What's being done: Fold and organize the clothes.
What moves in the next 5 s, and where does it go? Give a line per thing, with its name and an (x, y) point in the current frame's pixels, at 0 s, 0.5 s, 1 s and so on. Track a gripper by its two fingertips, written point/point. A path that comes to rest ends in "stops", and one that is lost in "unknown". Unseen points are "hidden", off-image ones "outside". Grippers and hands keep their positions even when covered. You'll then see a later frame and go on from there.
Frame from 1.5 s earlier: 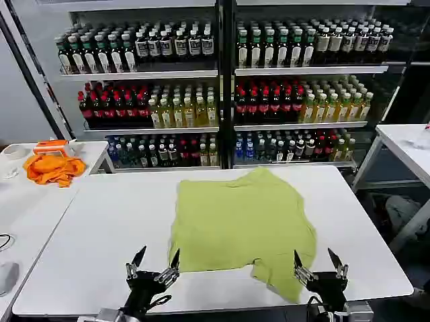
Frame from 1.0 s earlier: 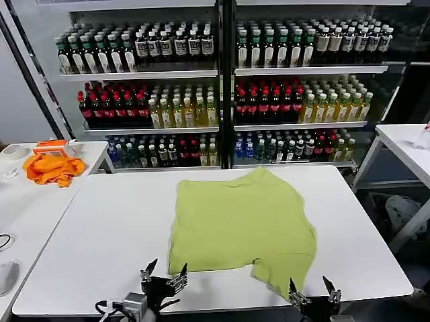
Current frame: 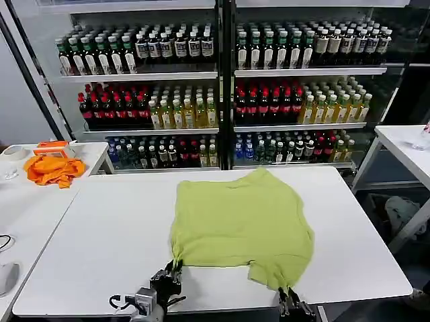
light green T-shirt: (245, 225) (243, 226) (241, 227) (240, 221) (239, 217) (240, 217) (240, 217) (240, 217) (241, 218) (244, 220) (251, 225)
robot's left gripper: (179, 273)/(180, 273) (176, 272)/(176, 272) (175, 262)/(175, 262) (179, 247)/(179, 247) (182, 233)/(183, 234) (169, 232)/(191, 238) (169, 240)/(188, 246) (177, 239)/(180, 240) (179, 242)/(180, 243) (180, 250)/(180, 250) (177, 267)/(177, 267)
robot's right gripper: (284, 295)/(284, 295) (296, 284)/(296, 284) (305, 254)/(305, 254) (298, 233)/(298, 233) (293, 225)/(293, 225) (284, 230)/(307, 225) (290, 242)/(314, 238) (301, 246)/(301, 246) (303, 248)/(303, 248) (309, 249)/(309, 249) (321, 258)/(321, 258)

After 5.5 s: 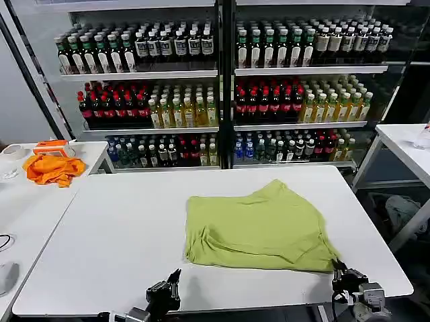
robot's left gripper: (169, 270)/(194, 278) (174, 254)/(198, 261) (178, 213)/(200, 217) (187, 190)/(206, 193) (187, 196)/(206, 198) (197, 204)/(197, 204) (199, 204)/(199, 204) (197, 198)/(197, 198) (194, 203)/(194, 203) (192, 216)/(192, 217) (182, 220)/(203, 227)
robot's right gripper: (321, 258)/(347, 254) (316, 235)/(342, 232) (292, 201)/(314, 200) (278, 185)/(297, 184) (271, 186)/(290, 184) (279, 189)/(279, 189) (282, 186)/(282, 186) (286, 176)/(286, 176) (295, 184)/(295, 184) (306, 204)/(306, 204) (293, 216)/(315, 216)

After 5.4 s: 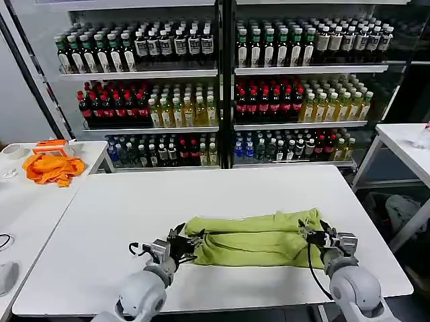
light green T-shirt: (259, 240) (259, 240) (259, 240) (253, 240) (224, 240) (210, 237) (219, 238) (234, 239) stops
robot's left gripper: (185, 226)/(206, 232) (187, 232)/(209, 234) (196, 237)/(197, 237) (196, 238)/(197, 238) (170, 233)/(170, 233) (141, 214)/(142, 214) (211, 221)/(212, 220) (245, 230)/(265, 226) (250, 221)/(270, 217) (195, 227)/(215, 222) (196, 237)/(216, 234)
robot's right gripper: (298, 220)/(321, 221) (305, 231)/(329, 233) (305, 234)/(330, 236) (308, 235)/(332, 238) (310, 234)/(335, 237) (312, 235)/(338, 238) (320, 240)/(346, 243) (320, 240)/(347, 243) (319, 237)/(345, 240) stops

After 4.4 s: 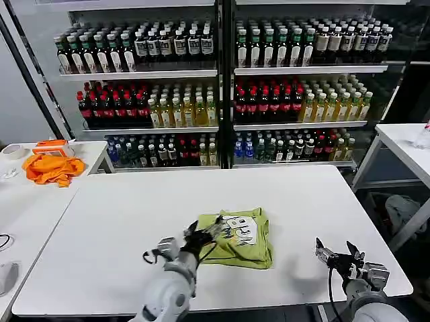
light green T-shirt: (235, 239) (235, 239) (235, 239) (235, 239) (236, 238) (191, 228) (139, 215) (174, 215) (207, 215) (219, 217) (219, 217)
robot's left gripper: (203, 221)/(223, 217) (194, 236)/(214, 233) (197, 235)/(216, 230) (209, 232)/(212, 231) (212, 227)/(214, 226) (191, 218)/(192, 217) (122, 192)/(124, 191) (182, 209)/(183, 209) (230, 209)/(251, 209) (244, 194)/(266, 194) (178, 188)/(200, 185)
robot's right gripper: (316, 237)/(342, 239) (318, 237)/(344, 240) (319, 237)/(345, 240) (320, 237)/(346, 240) (321, 237)/(347, 240) (319, 236)/(346, 239) (315, 230)/(340, 234) (321, 231)/(347, 235) (322, 230)/(348, 233) (311, 221)/(337, 223) (265, 213)/(286, 214)

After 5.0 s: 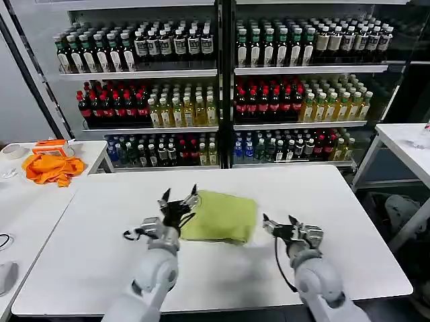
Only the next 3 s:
light green T-shirt: (219, 217) (219, 217) (222, 216) (225, 215) (229, 214) stops
robot's left gripper: (178, 188)/(200, 185) (147, 204)/(170, 199) (139, 210)/(162, 205) (140, 212)/(163, 207) (143, 211)/(166, 207) (147, 211)/(173, 210) (152, 222)/(179, 224)
robot's right gripper: (265, 213)/(286, 214) (239, 213)/(256, 213) (246, 215)/(246, 215) (253, 211)/(253, 211) (250, 206)/(269, 205) (272, 204)/(295, 202) (295, 219)/(322, 217)

